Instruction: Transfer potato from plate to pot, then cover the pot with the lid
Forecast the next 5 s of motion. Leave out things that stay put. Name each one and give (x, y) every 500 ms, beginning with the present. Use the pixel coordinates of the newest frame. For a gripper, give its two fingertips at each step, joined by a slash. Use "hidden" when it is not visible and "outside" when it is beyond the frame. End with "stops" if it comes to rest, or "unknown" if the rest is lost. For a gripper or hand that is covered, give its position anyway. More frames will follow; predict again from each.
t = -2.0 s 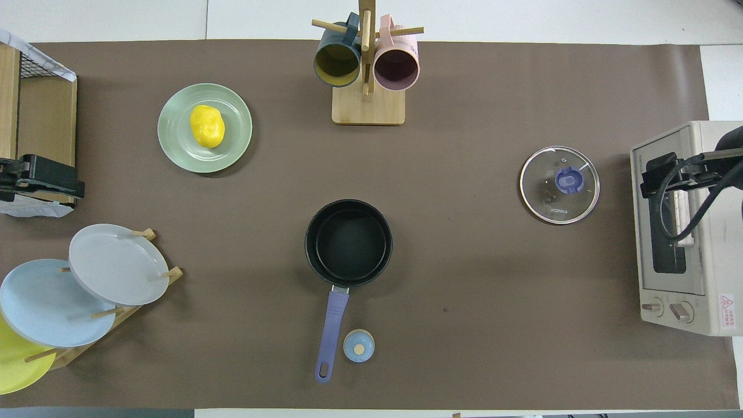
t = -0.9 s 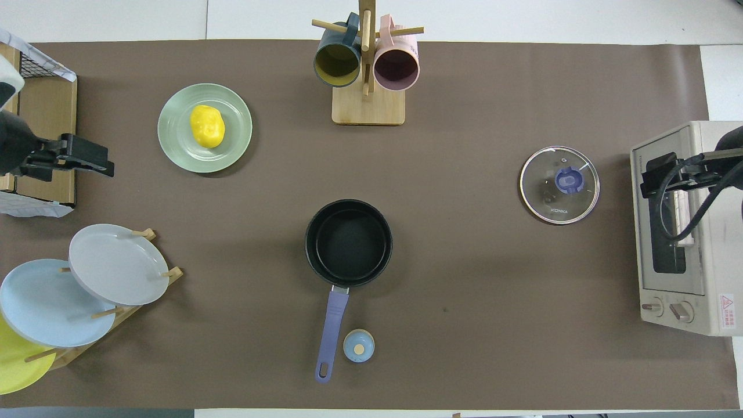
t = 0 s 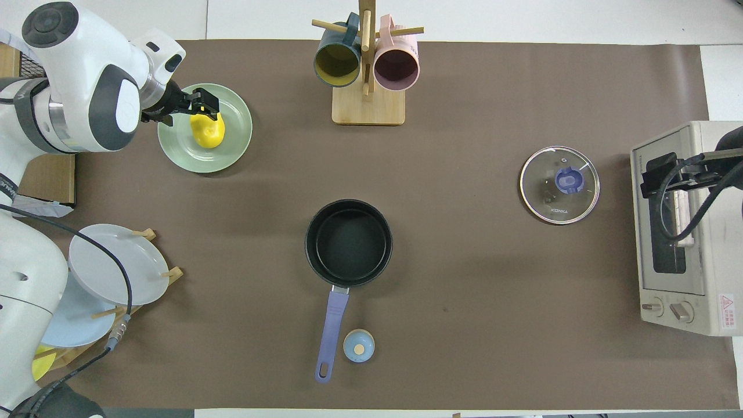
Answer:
yellow potato: (208, 125) (208, 125) (208, 125) (208, 125) (203, 125) (225, 146) (308, 215) (345, 244) (350, 246) (353, 256) (353, 258)
robot's left gripper: (211, 114)/(171, 120) (218, 110)/(179, 116) (224, 113)/(184, 118) (222, 115)/(186, 119) (213, 115)/(187, 118) (215, 115)/(184, 127) (334, 200)/(302, 211) (355, 226)/(327, 234) (359, 228)/(332, 233) (363, 243)/(336, 247) (367, 246)/(333, 250)
robot's right gripper: (709, 185)/(646, 191) (702, 184)/(639, 191) (697, 178)/(635, 185) (641, 153)/(586, 163) (597, 146)/(550, 157) (586, 164)/(544, 176) (586, 164)/(548, 179) (586, 167)/(548, 182) (583, 171)/(548, 185) (578, 174)/(552, 184) (593, 163)/(564, 175)

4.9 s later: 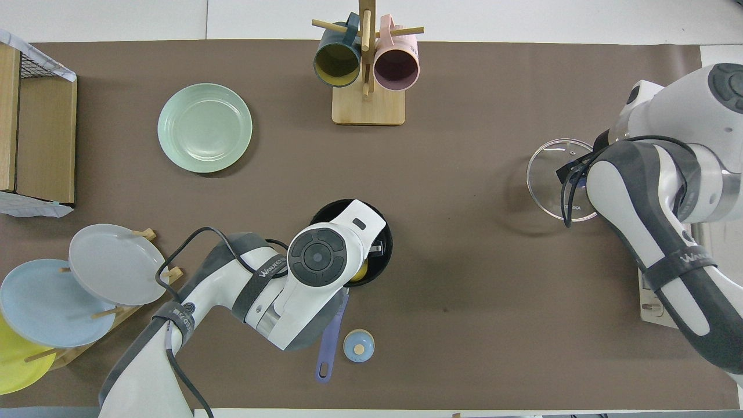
glass lid with blue knob: (569, 180) (559, 186) (512, 191) (414, 214) (363, 233) (346, 243) hidden hidden (348, 243) stops
robot's left gripper: (365, 246)/(335, 250) (367, 238)/(325, 243) (243, 189)/(187, 198) (100, 186)/(39, 189) (88, 196)/(25, 199) (73, 195)/(6, 198) stops
robot's right gripper: (590, 165)/(562, 177) (589, 167)/(556, 181) (542, 174)/(508, 186) (432, 207)/(394, 212) (381, 217)/(345, 222) (363, 237)/(329, 242) (369, 236)/(336, 241) (367, 242)/(334, 247) (362, 245)/(330, 249) (358, 240)/(325, 244) (362, 237)/(330, 242)

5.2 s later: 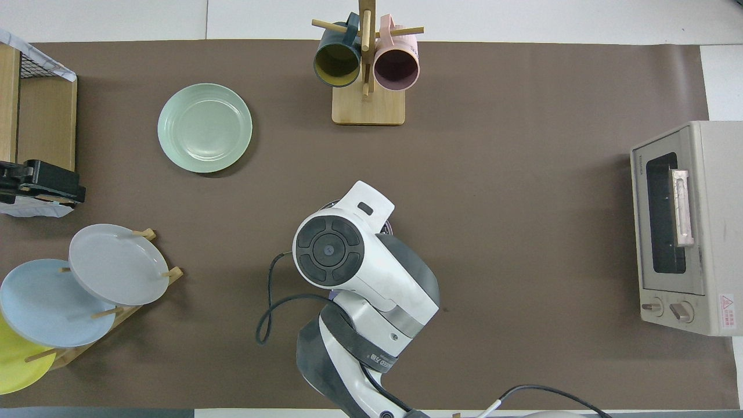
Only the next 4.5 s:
robot's right gripper: (362, 236)/(330, 241) (362, 236)/(330, 241) (369, 234)/(323, 241) (402, 203)/(352, 210) (587, 168)/(523, 178) (672, 186)/(605, 196) (697, 187)/(630, 193) (700, 191)/(635, 195) stops

